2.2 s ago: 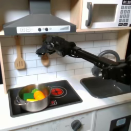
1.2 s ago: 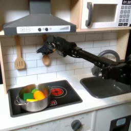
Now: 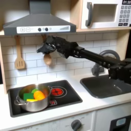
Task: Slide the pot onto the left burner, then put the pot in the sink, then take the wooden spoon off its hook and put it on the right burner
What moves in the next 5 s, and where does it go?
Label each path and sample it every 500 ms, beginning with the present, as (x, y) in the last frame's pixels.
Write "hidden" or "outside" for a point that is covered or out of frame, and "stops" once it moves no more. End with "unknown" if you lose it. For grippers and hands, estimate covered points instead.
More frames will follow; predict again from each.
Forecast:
gripper: (47, 50) (47, 49) (49, 50) (48, 49) (47, 51) (48, 51) (47, 52) (47, 52) (48, 53) (51, 54) (52, 61)

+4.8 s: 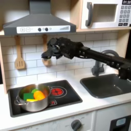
steel pot with toy food: (34, 98) (34, 98) (34, 98) (34, 98) (34, 98) (34, 98) (33, 98) (37, 99) (48, 95) (58, 90) (68, 86)
gripper: (52, 57) (54, 66) (53, 72) (51, 81) (53, 88) (50, 91) (50, 94) (52, 94) (62, 88) (73, 82) (81, 81)

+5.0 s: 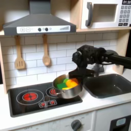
steel pot with toy food: (68, 86) (76, 85) (85, 83) (92, 81) (96, 81) (99, 81) (100, 81) (102, 84) (104, 90) stops
gripper: (81, 81) (92, 79) (99, 80) (107, 79) (110, 79) (113, 79) (113, 81) (114, 80) (113, 77) (99, 72) (77, 71)

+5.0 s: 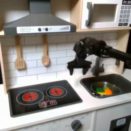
wooden spoon: (45, 51) (45, 51) (45, 51) (45, 51) (45, 51) (45, 51) (45, 51) (46, 51) (47, 50) (46, 50) (43, 51)
gripper: (77, 71) (63, 70) (58, 66) (50, 60) (47, 57) (45, 53) (44, 50) (44, 50) (51, 58) (49, 58) (50, 54)

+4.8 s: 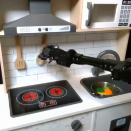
wooden spoon: (43, 51) (42, 51) (47, 51) (45, 51) (44, 51) (45, 50) (46, 50) (47, 50) (52, 54) (56, 60) (56, 72)
gripper: (49, 55) (48, 52) (48, 50) (47, 49) (45, 49) (46, 50) (44, 47) (47, 48) (53, 53) (55, 61) (56, 71)

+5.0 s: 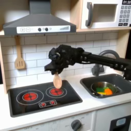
wooden spoon: (56, 72) (54, 82) (54, 91) (55, 97) (55, 98) (56, 100) (57, 101) stops
gripper: (56, 71) (55, 81) (54, 90) (54, 96) (54, 96) (55, 92) (53, 89) (50, 86) (49, 75) (49, 60) (48, 49)

